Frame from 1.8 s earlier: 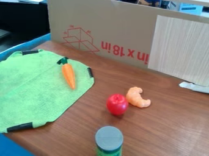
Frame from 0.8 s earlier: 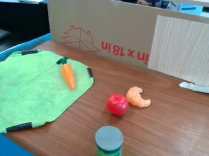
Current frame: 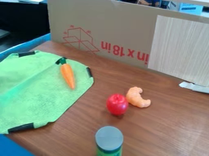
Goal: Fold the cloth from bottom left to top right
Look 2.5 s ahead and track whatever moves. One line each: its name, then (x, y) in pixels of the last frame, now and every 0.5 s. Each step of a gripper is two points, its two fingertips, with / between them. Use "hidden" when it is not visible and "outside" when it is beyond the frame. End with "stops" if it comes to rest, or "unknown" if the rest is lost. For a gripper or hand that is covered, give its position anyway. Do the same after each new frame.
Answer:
green cloth: (35, 90) (39, 90) (43, 90) (47, 88) (52, 86) (56, 83)
black robot gripper: outside outside (36, 61)/(42, 60) (48, 61)/(53, 61) (59, 59)/(64, 58) (67, 58)/(73, 57)

